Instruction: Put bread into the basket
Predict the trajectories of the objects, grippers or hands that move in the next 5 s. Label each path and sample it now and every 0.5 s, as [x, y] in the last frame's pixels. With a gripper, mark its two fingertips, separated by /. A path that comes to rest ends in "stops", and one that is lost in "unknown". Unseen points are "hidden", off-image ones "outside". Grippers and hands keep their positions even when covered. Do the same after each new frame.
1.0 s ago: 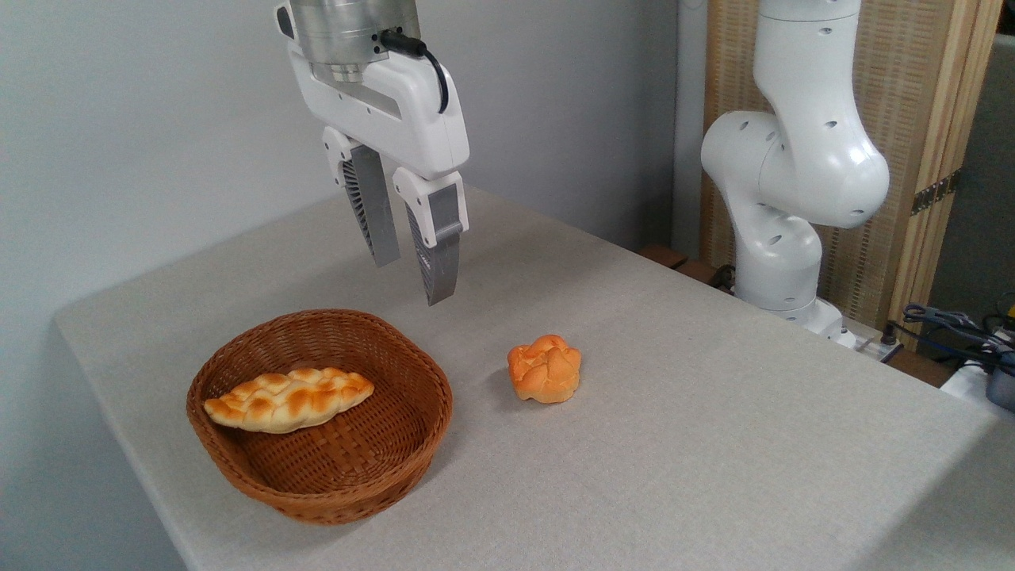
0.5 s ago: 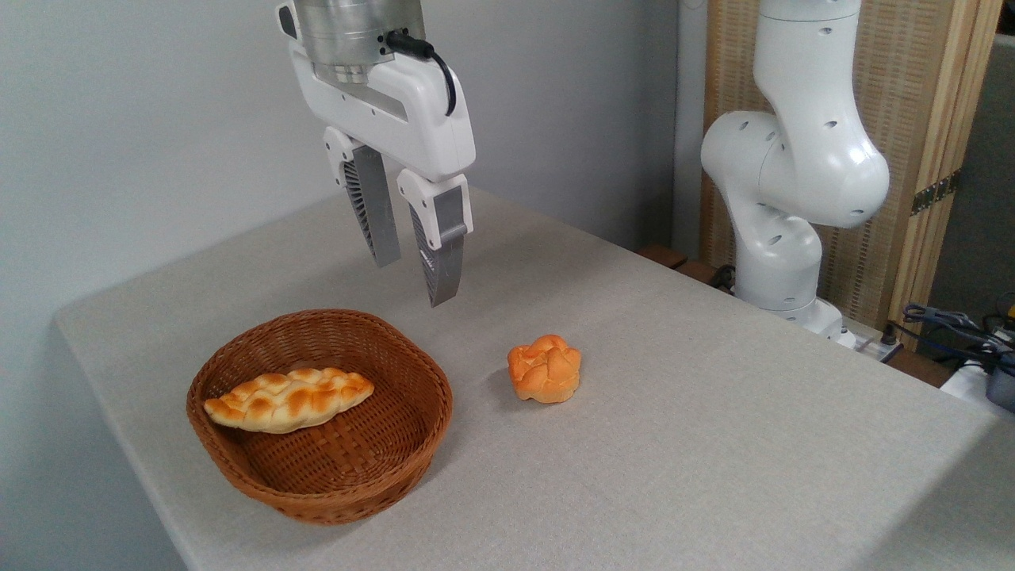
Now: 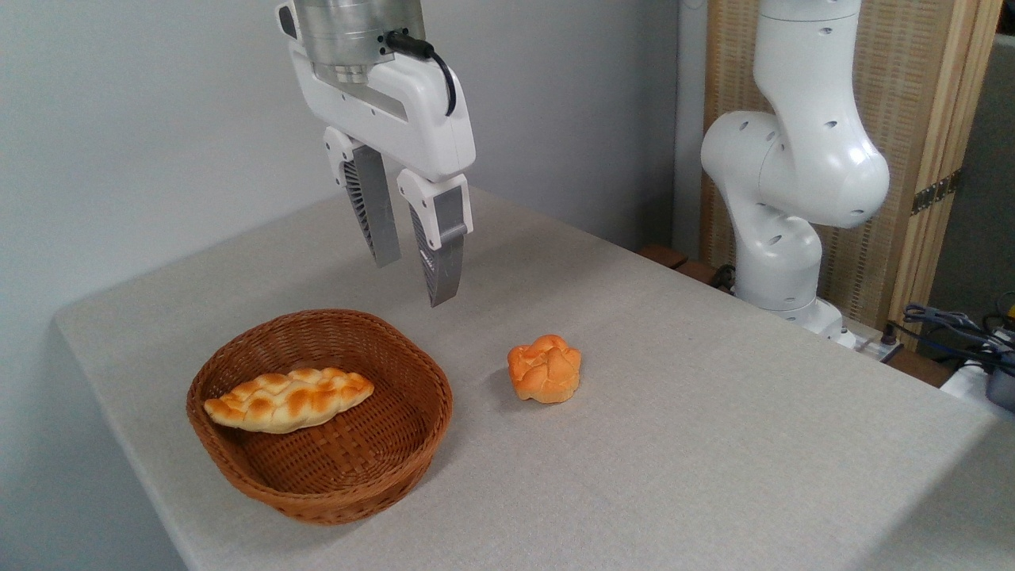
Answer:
round orange bread roll: [544, 370] [544, 370] [544, 370] [544, 370] [546, 371] [531, 367] [459, 346] [395, 338] [366, 381] [336, 423] [319, 449]
robot gripper: [389, 263]/[444, 301] [414, 263]/[469, 301] [472, 311]/[520, 348] [512, 345]/[555, 380] [522, 358]/[553, 385] [511, 355]/[537, 380] [443, 331]/[462, 355] [384, 314]/[400, 337] [364, 321]/[384, 352] [344, 327]/[369, 366] [347, 301]/[382, 342]

